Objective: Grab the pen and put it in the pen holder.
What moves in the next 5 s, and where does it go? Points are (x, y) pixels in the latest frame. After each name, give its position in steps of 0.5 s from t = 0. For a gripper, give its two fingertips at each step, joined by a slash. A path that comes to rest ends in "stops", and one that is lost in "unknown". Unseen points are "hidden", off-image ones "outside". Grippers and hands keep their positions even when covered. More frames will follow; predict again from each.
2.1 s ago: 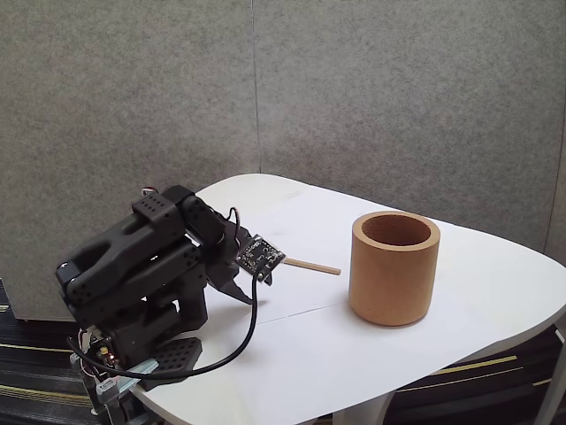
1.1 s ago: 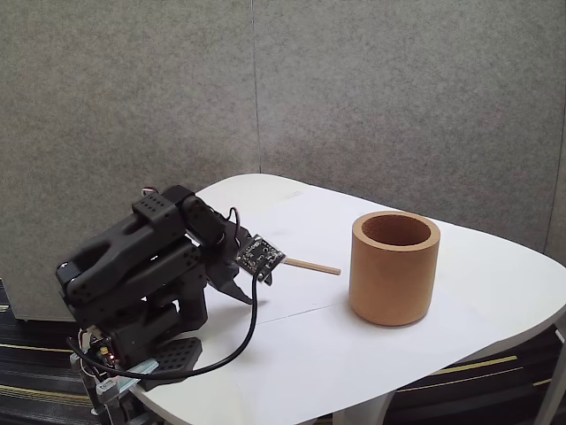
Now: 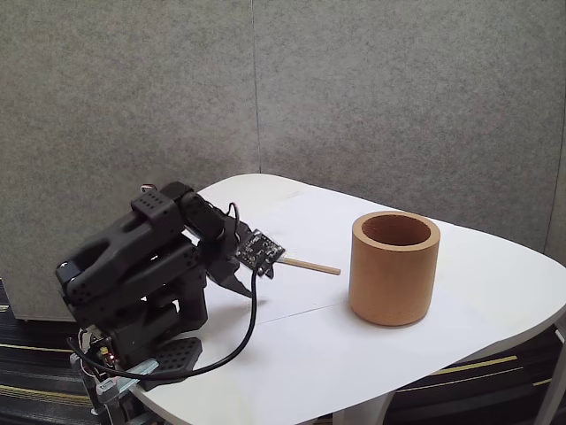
wooden pen: (296, 263) (296, 263) (296, 263) (296, 263) (296, 263) (294, 265) (293, 267) (299, 247) (314, 178) (350, 107) (379, 95)
gripper: (252, 301)/(258, 288) (273, 239)/(279, 226) (281, 223)/(284, 213) (283, 247)/(286, 239) (273, 260)/(273, 253) (267, 271)/(267, 265) (269, 266)/(269, 265) (275, 253)/(275, 252) (295, 177)/(295, 176) (324, 126)/(324, 126) (377, 106)/(377, 106)

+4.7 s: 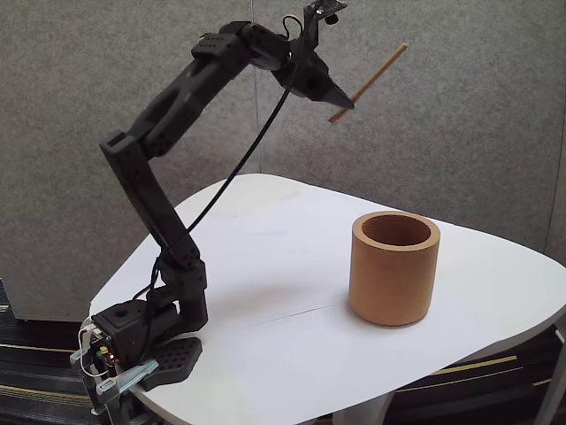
wooden pen: (369, 83) (386, 102) (395, 130) (402, 162) (415, 166) (412, 161) (402, 181) (399, 192) (397, 213) (395, 244) (397, 244)
gripper: (347, 114)/(346, 114) (399, 113)/(398, 113) (378, 165)/(377, 165) (395, 191)/(394, 191) (407, 208)/(407, 208) (412, 174)/(411, 174) (400, 208)/(400, 208) (396, 219)/(395, 219) (396, 220)/(395, 219) (397, 220)/(391, 215) (410, 178)/(403, 174)

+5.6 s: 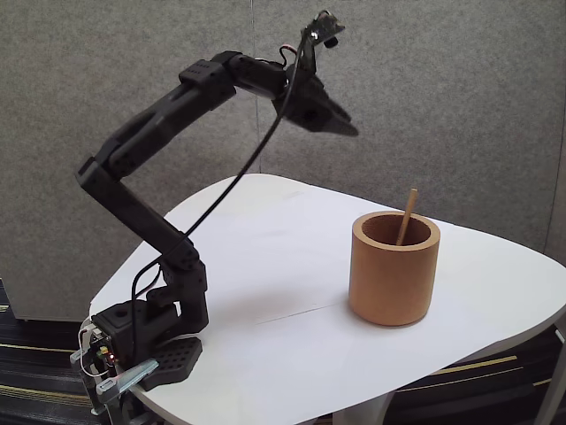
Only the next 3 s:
gripper: (353, 140)/(347, 133) (275, 188)/(278, 179) (243, 260)/(247, 250) (236, 297)/(240, 288) (232, 306)/(236, 297) stops

